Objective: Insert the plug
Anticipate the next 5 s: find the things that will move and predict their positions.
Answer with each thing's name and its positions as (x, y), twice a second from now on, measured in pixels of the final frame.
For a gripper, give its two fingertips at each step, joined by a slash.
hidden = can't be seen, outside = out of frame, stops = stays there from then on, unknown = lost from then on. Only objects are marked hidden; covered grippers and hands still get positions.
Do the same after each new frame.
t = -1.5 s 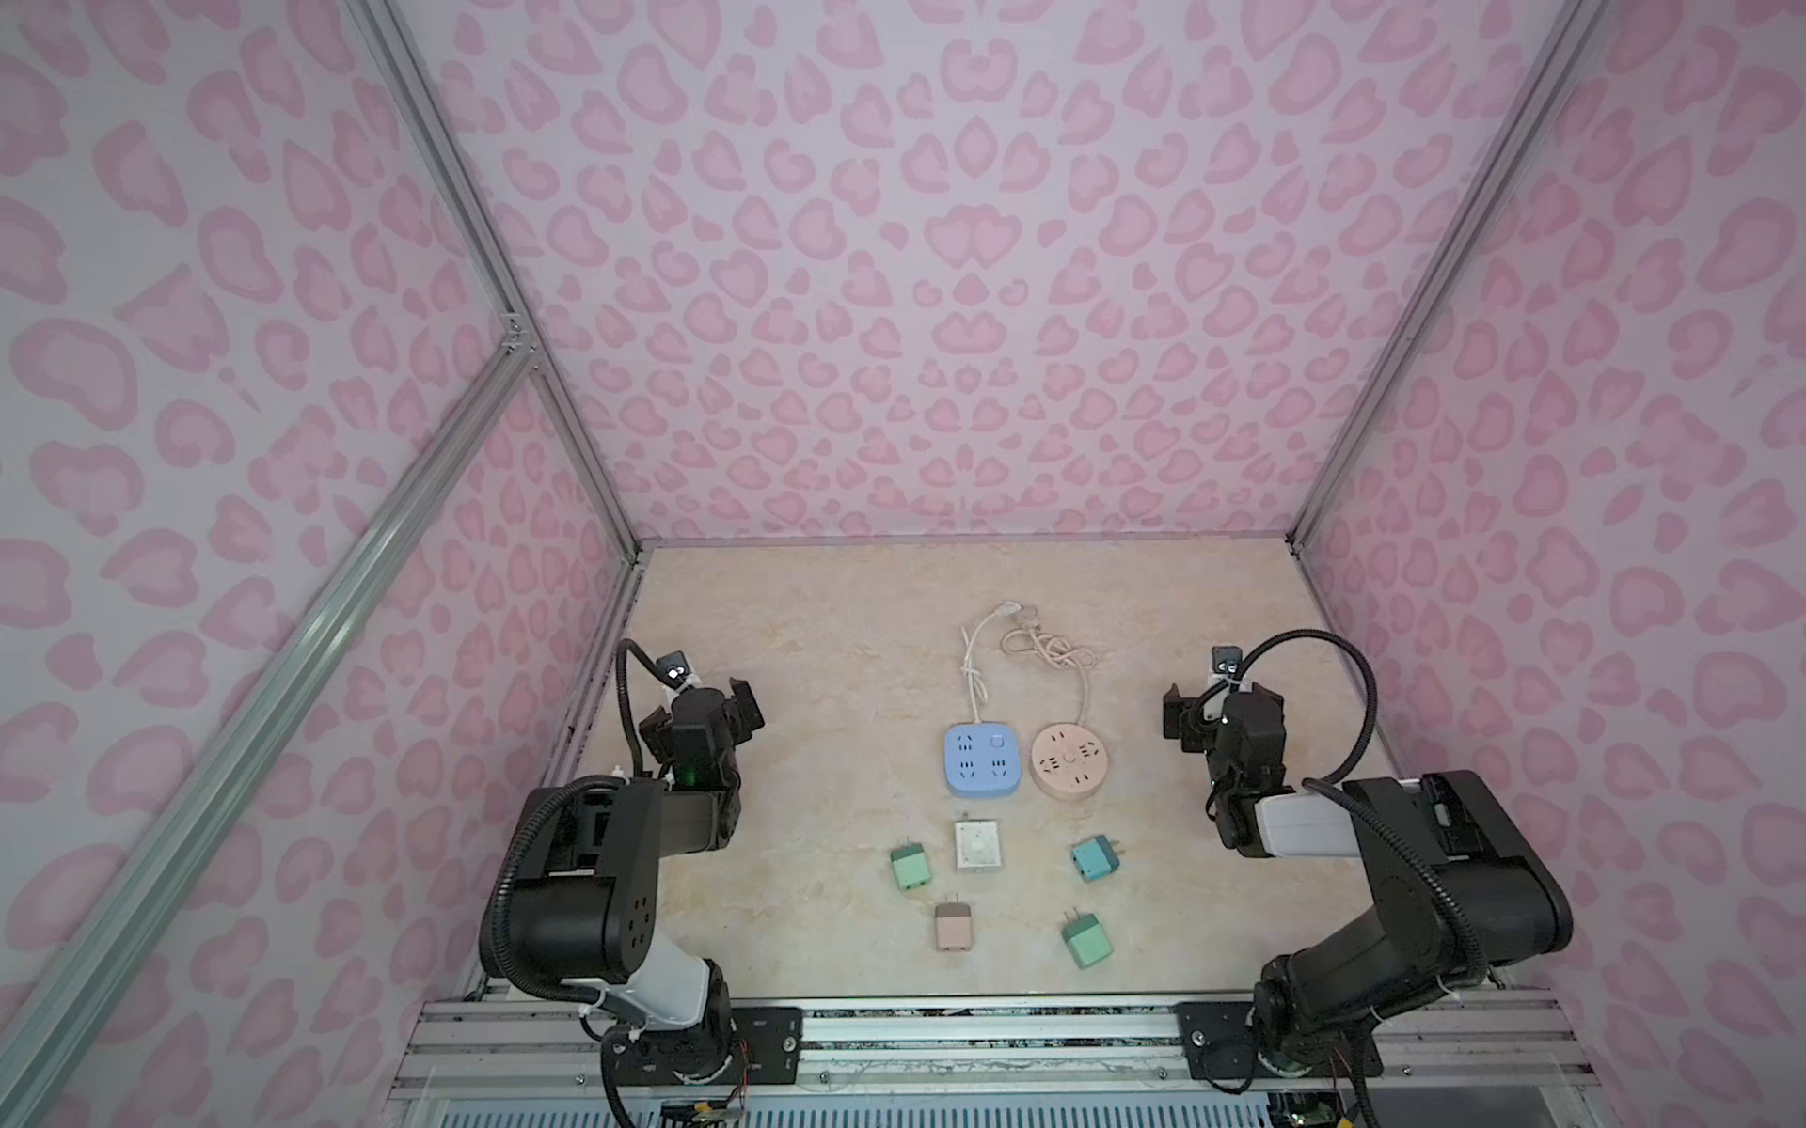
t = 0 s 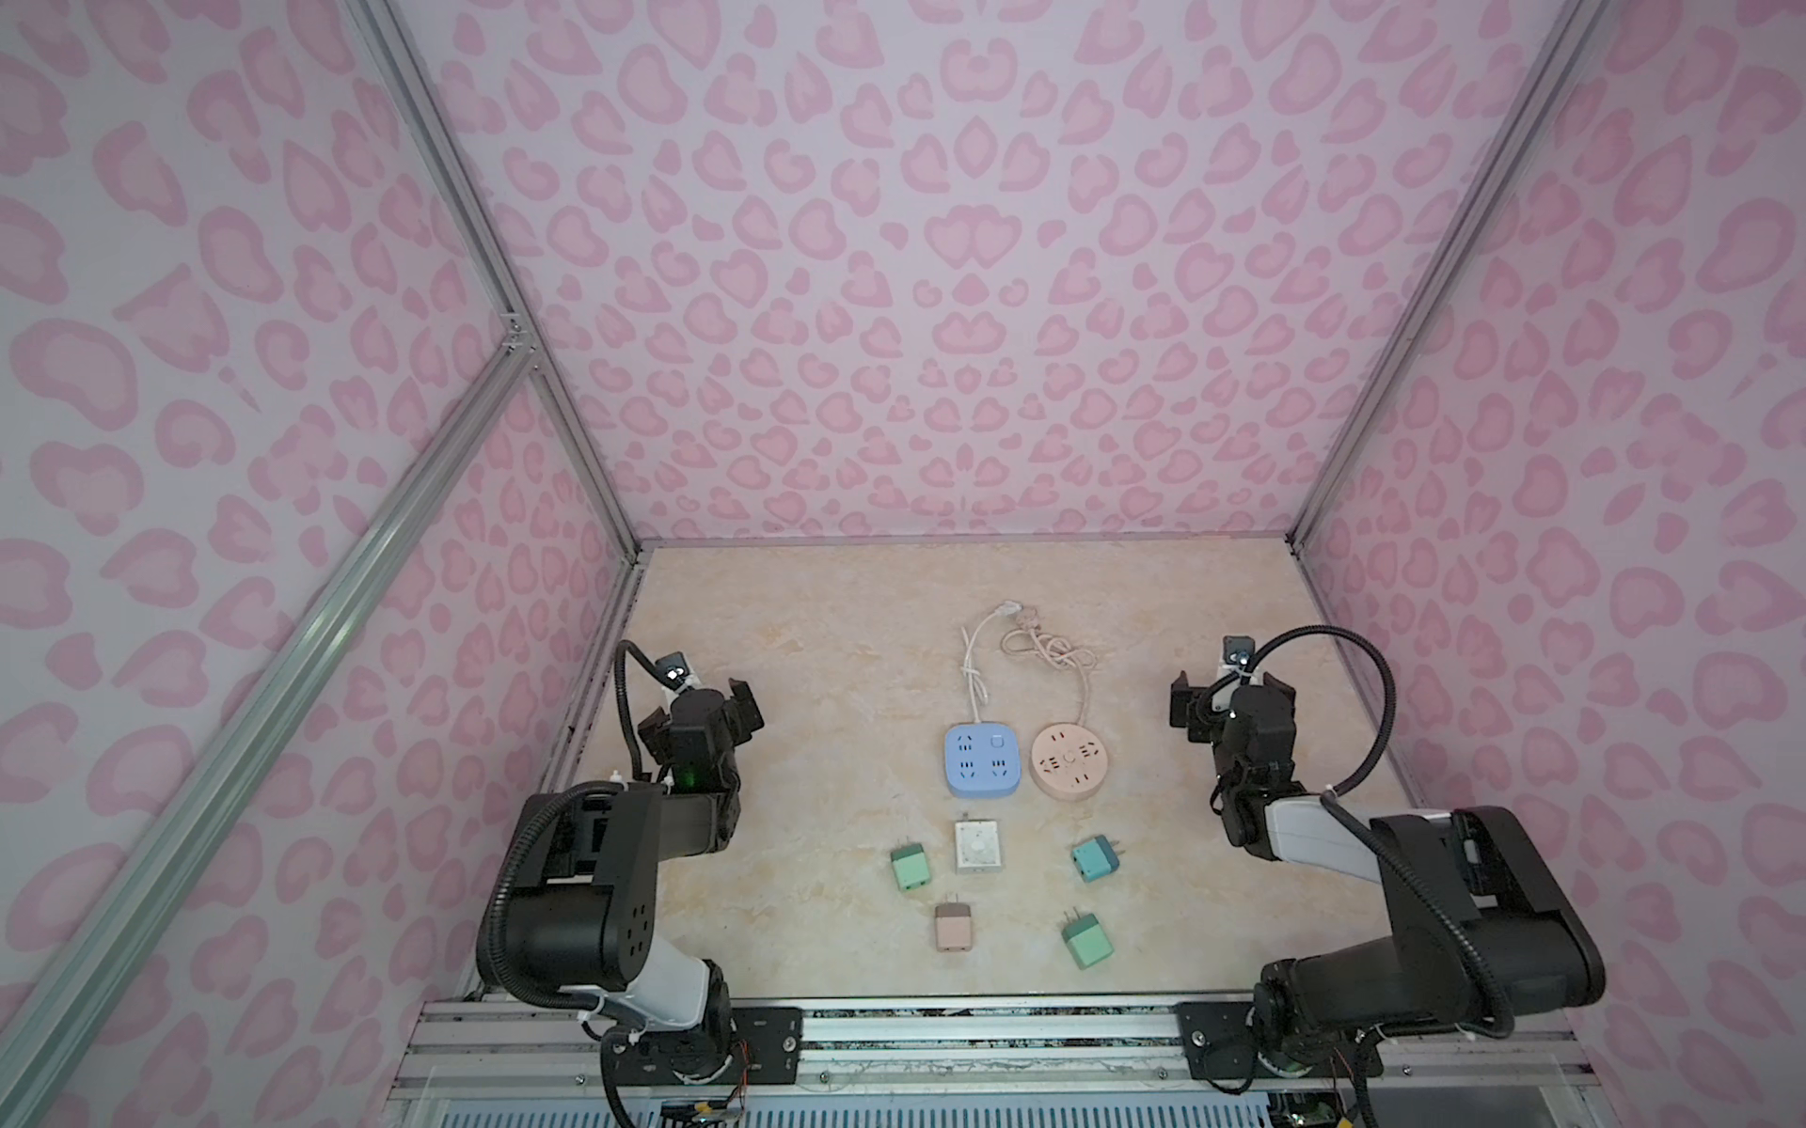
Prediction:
green plug: (1086, 939) (1086, 939) (1086, 939) (1086, 939) hidden hidden hidden hidden (1086, 857) hidden hidden
robot's left gripper: (666, 708)/(733, 683) (677, 659)/(748, 622) (771, 720)/(843, 701) (824, 756)/(895, 745) (854, 761)/(921, 751) (861, 768)/(926, 757) (862, 777)/(927, 766) (875, 782)/(930, 772) (930, 793)/(974, 784) (981, 796)/(1017, 784) (998, 807)/(1024, 798)
robot's right gripper: (1185, 675)/(1261, 677) (1138, 663)/(1215, 661) (1096, 802)/(1158, 789) (1092, 913)/(1142, 895) (1074, 938)/(1117, 915) (1073, 966)/(1111, 941) (1075, 964)/(1109, 942) (1083, 944)/(1100, 934) (1077, 880)/(1097, 866) (1034, 849)/(1053, 831) (1011, 825)/(1029, 805)

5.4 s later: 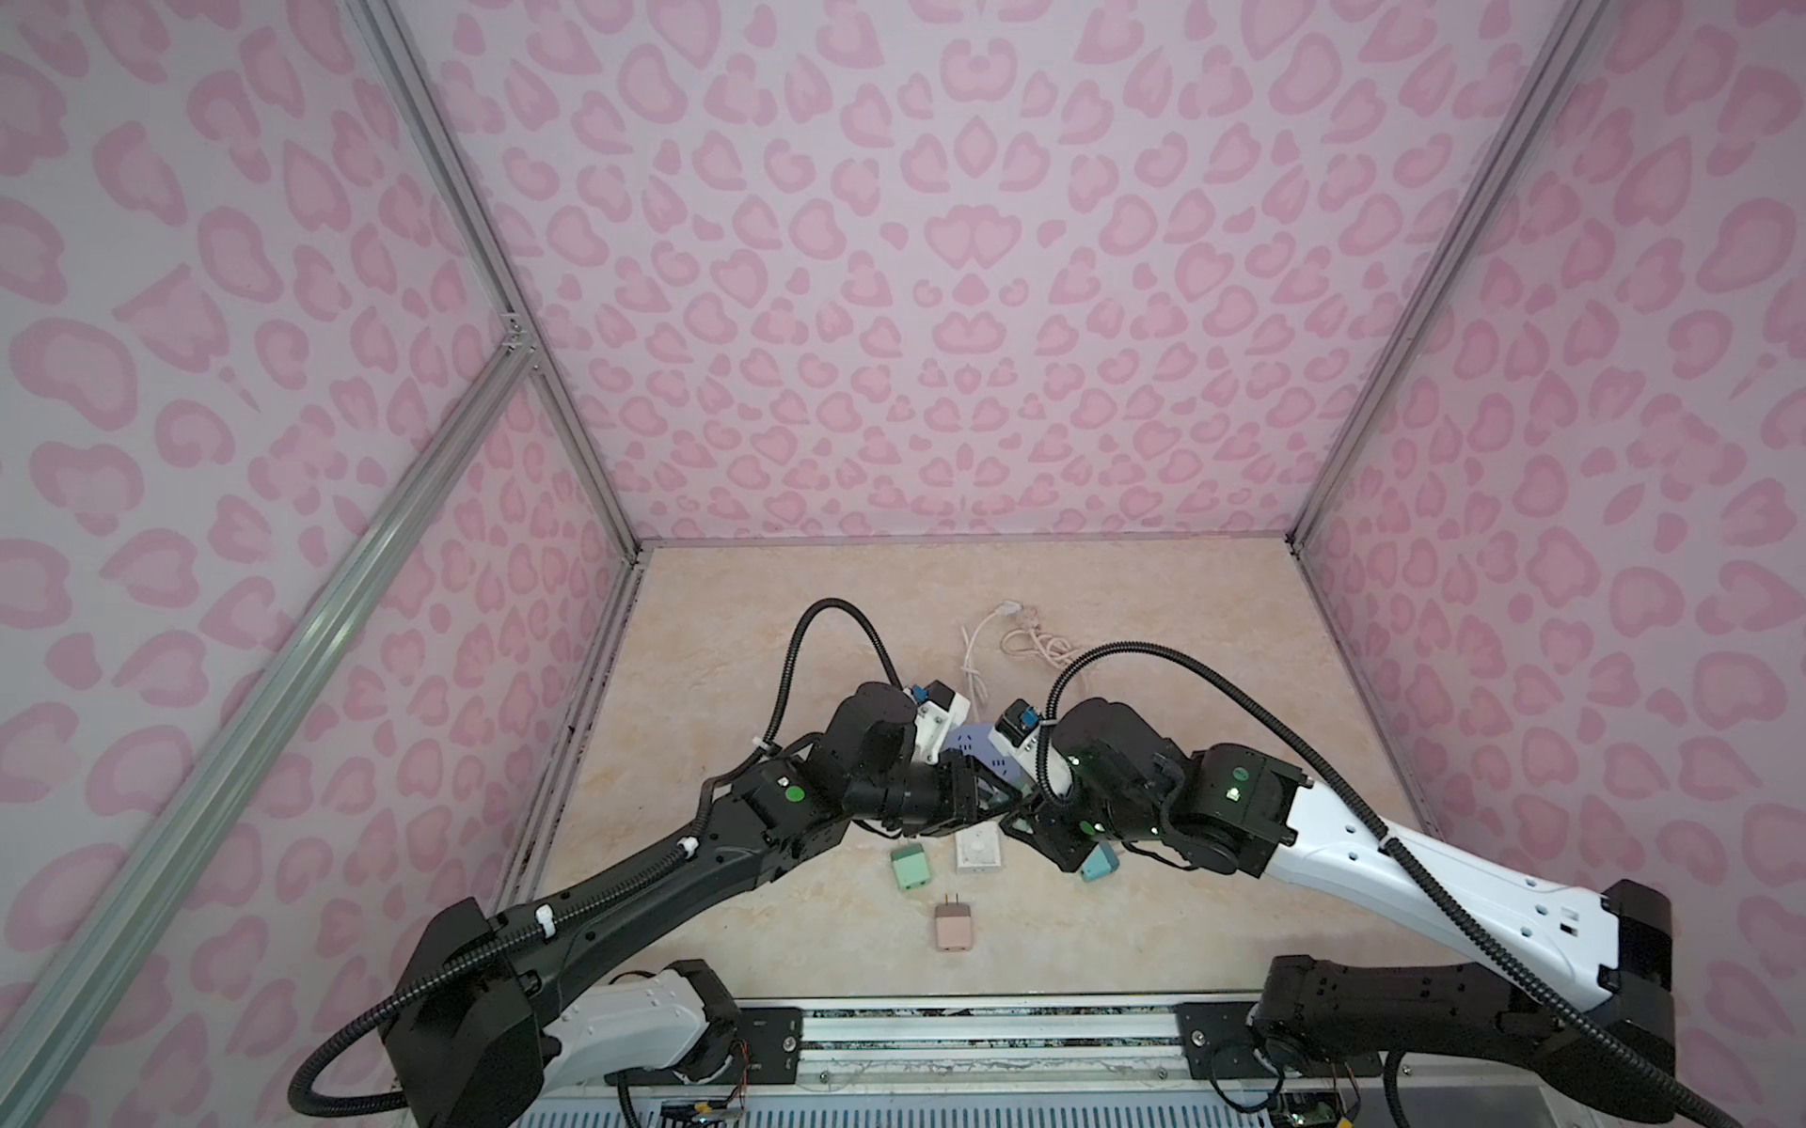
green plug: hidden (1010, 798) (1006, 725) (1011, 689) (1019, 681) (1019, 673) (1017, 669) (1055, 674) (1085, 682) (1076, 704) (1069, 714)
robot's left gripper: (1004, 807)/(1021, 801) (999, 798)/(1012, 793) (976, 715)/(984, 701) (1006, 699)/(1007, 680) (1013, 692)/(1013, 673) (1013, 689)/(1013, 670) (1004, 708)/(1008, 663) (837, 739)/(883, 714) (819, 764)/(872, 753) stops
robot's right gripper: (1006, 823)/(1024, 803) (993, 830)/(1038, 781) (1032, 741)/(1075, 714) (1024, 707)/(1050, 681) (1023, 701)/(1045, 678) (1015, 684)/(1027, 670) (1012, 681)/(1025, 668) (1046, 673)/(1069, 672) (1082, 679)/(1106, 677) (1072, 701)/(1096, 699) (1063, 711)/(1085, 707)

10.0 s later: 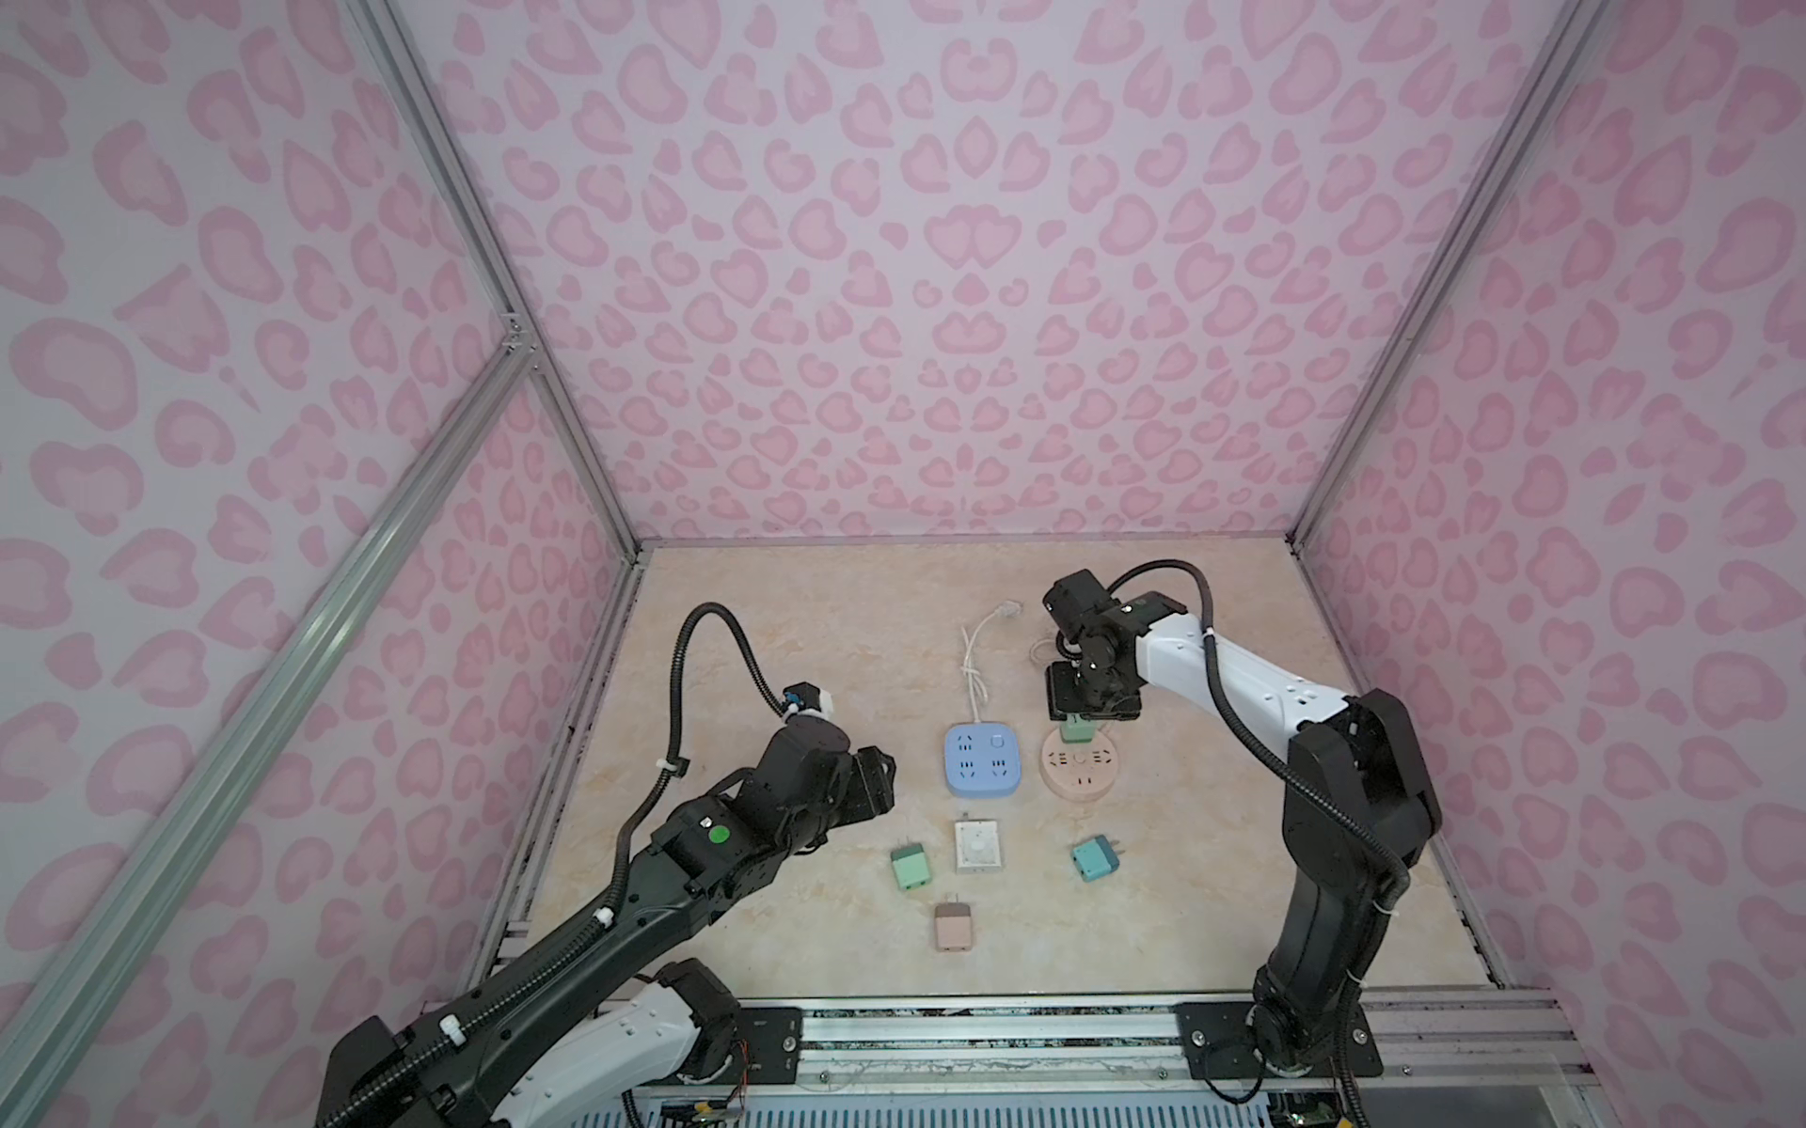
teal plug: (1095, 857) (1095, 857) (1095, 857) (1095, 857) (1095, 857) (1095, 857) hidden hidden hidden (1058, 773) (1054, 728)
robot's left gripper: (843, 775)/(894, 764) (830, 780)/(881, 764) (825, 785)/(875, 770) (883, 787)/(930, 786) (1034, 813)/(1076, 841) (1071, 824)/(1109, 860) (1081, 829)/(1118, 866) (1085, 835)/(1121, 870) (1084, 837)/(1111, 860) (1059, 783)/(1090, 789) (1043, 725)/(1061, 699)
robot's right gripper: (1057, 712)/(1102, 711) (1063, 783)/(1109, 767) (1081, 832)/(1126, 832) (1107, 829)/(1148, 837) (1199, 788)/(1236, 802) (1201, 799)/(1241, 814) (1198, 805)/(1238, 820) (1199, 804)/(1239, 820) (1197, 809)/(1236, 825) (1179, 786)/(1211, 799) (1118, 744)/(1141, 748)

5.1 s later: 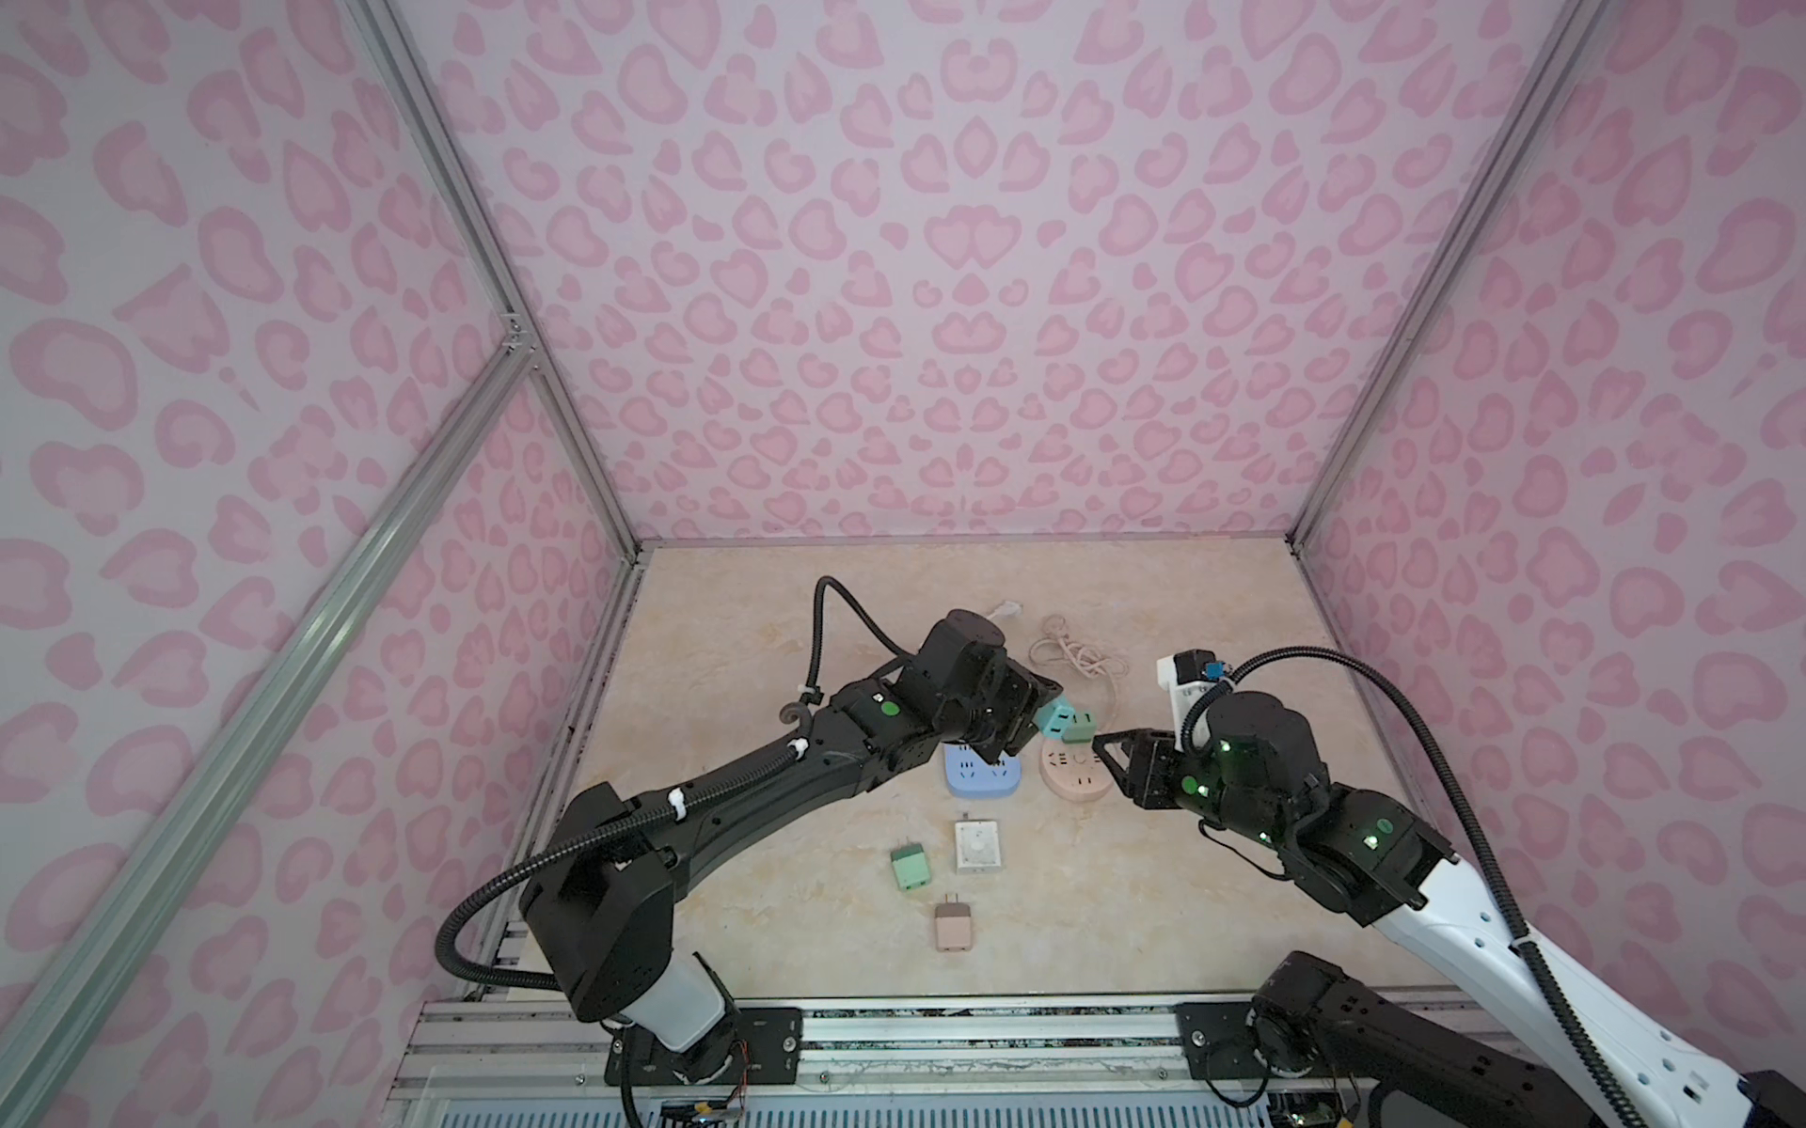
teal plug: (1053, 716) (1050, 694) (1049, 690) (1048, 682) (1050, 674) (1058, 672) (1075, 664) (1100, 666) (1112, 710) (1120, 734) (1119, 737)
robot's left gripper: (1045, 718)/(1060, 690) (1049, 699)/(1053, 667) (1049, 699)/(1050, 666) (1054, 691)/(1054, 659) (1054, 685)/(1054, 653) (1059, 684)/(1059, 653) (1054, 696)/(1059, 644) (929, 720)/(969, 695) (745, 761)/(811, 746) (694, 778)/(766, 761) (751, 764)/(817, 749)
robot's right gripper: (1097, 740)/(1122, 742) (1079, 724)/(1105, 723) (1068, 699)/(1088, 698) (1050, 700)/(1070, 697) (1045, 689)/(1062, 687) (1048, 684)/(1059, 682) (1062, 674)/(1075, 673) (1098, 659)/(1111, 659) (1124, 719)/(1138, 716) stops

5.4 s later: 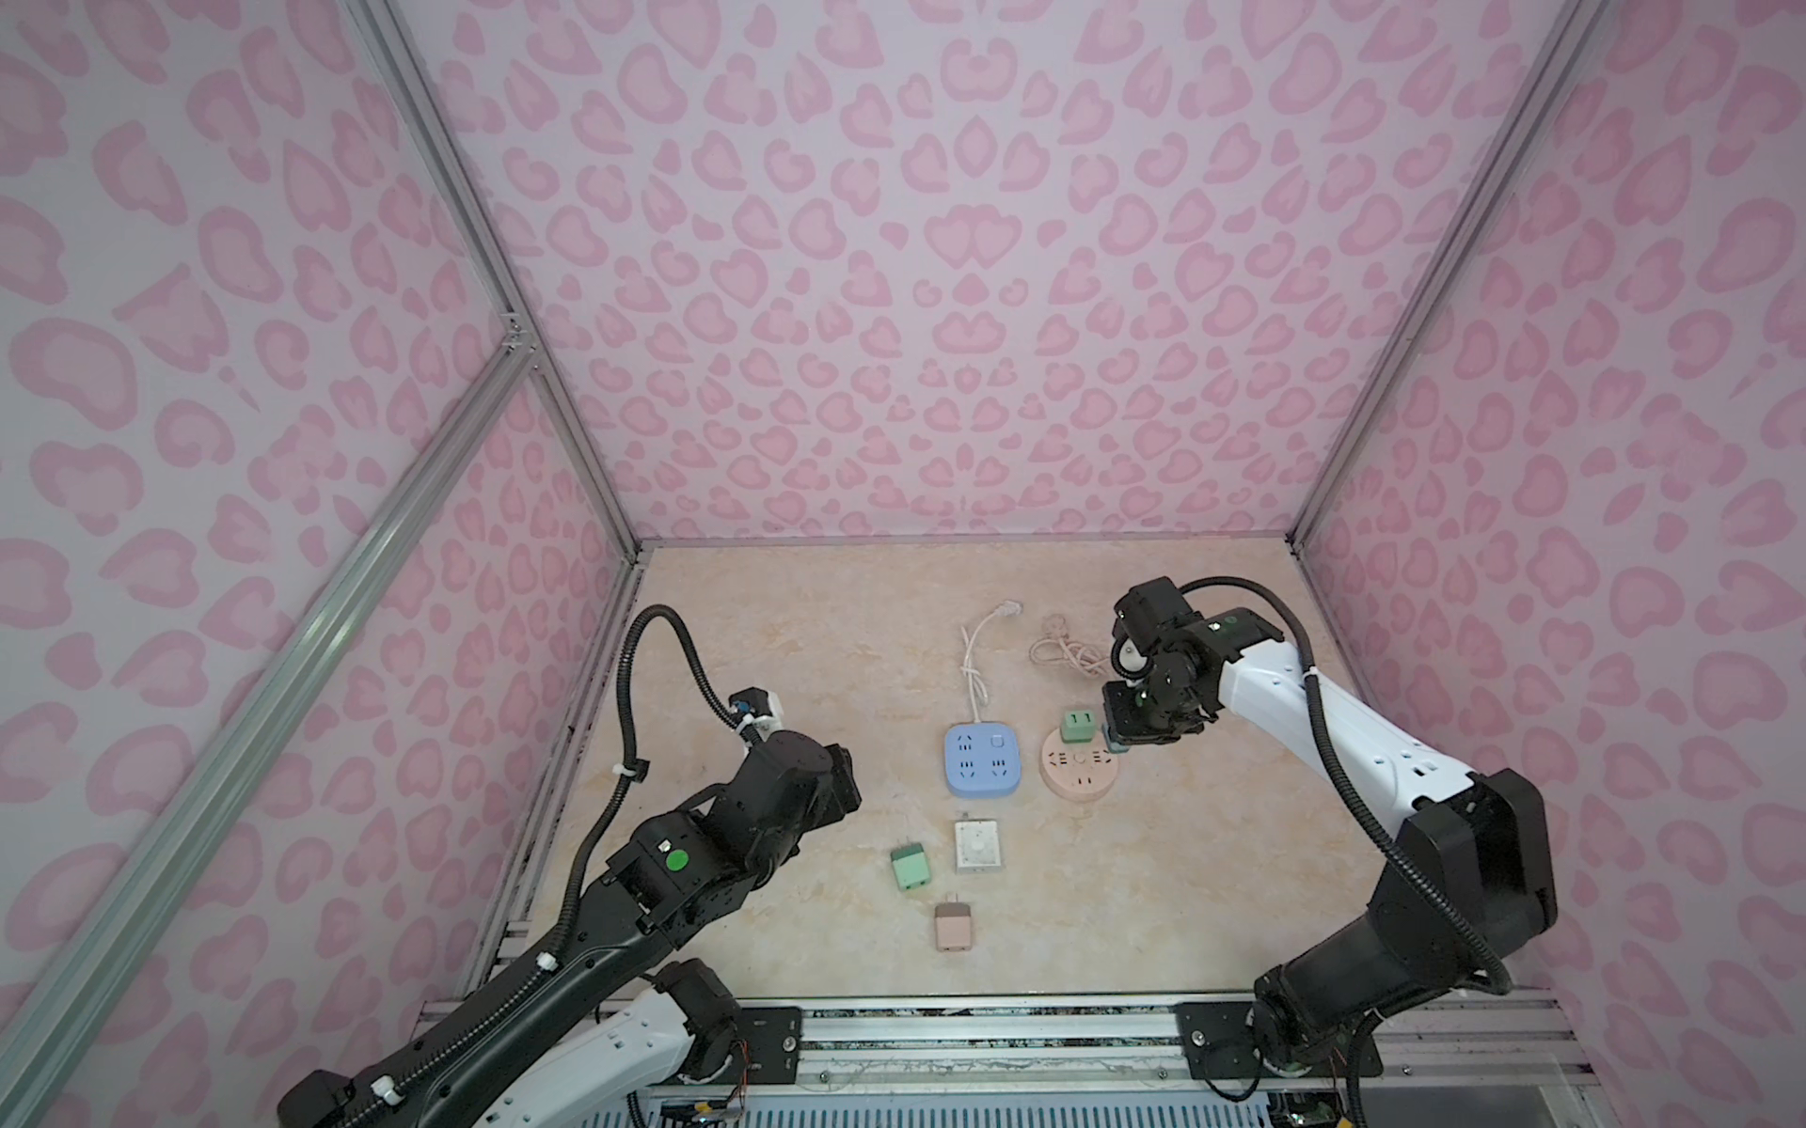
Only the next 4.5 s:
robot's right gripper: (1116, 735)/(1129, 734) (1109, 747)/(1122, 747) (1104, 749)/(1117, 749) (1099, 749)/(1112, 749) (1098, 750)/(1111, 749) (1096, 761)/(1109, 761) (1092, 769)/(1106, 768) (1083, 763)/(1107, 762) stops

